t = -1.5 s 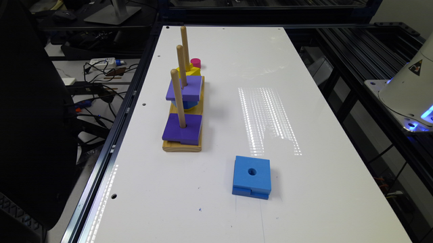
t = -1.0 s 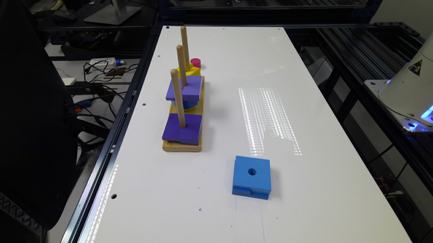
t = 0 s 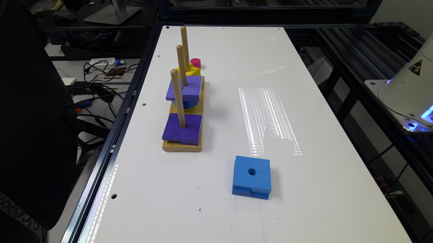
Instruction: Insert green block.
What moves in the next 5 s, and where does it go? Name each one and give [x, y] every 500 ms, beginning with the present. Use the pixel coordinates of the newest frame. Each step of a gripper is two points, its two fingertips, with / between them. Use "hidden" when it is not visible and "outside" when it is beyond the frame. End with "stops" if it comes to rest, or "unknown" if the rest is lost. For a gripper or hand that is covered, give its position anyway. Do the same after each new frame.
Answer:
green square block: hidden hidden hidden hidden hidden [208, 5] [201, 17] [192, 32] [185, 43] stops
white robot gripper: outside outside outside outside outside [198, 27]/[201, 6] [191, 39]/[195, 17] [183, 54]/[188, 31] [176, 65]/[182, 42] stops

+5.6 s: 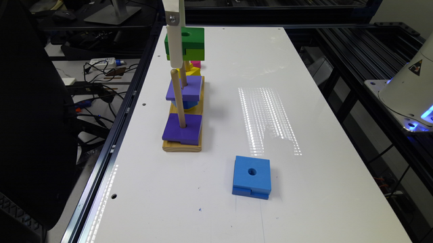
green square block: [185, 44] [185, 44] [183, 45] [182, 47] [181, 50] [181, 54] [180, 57] [180, 59] stops
white robot gripper: [177, 68]/[182, 44] [177, 68]/[182, 44] [175, 69]/[181, 45] [173, 71]/[179, 47] [173, 73]/[179, 49] [173, 77]/[179, 53] [172, 80]/[178, 56] [172, 82]/[178, 57] stops

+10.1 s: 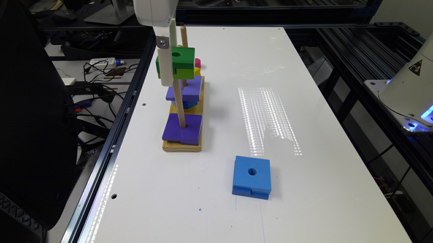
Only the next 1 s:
green square block: [176, 63] [175, 70] [174, 76]
white robot gripper: [167, 86]/[175, 61] [167, 92]/[174, 67] [166, 98]/[173, 73]

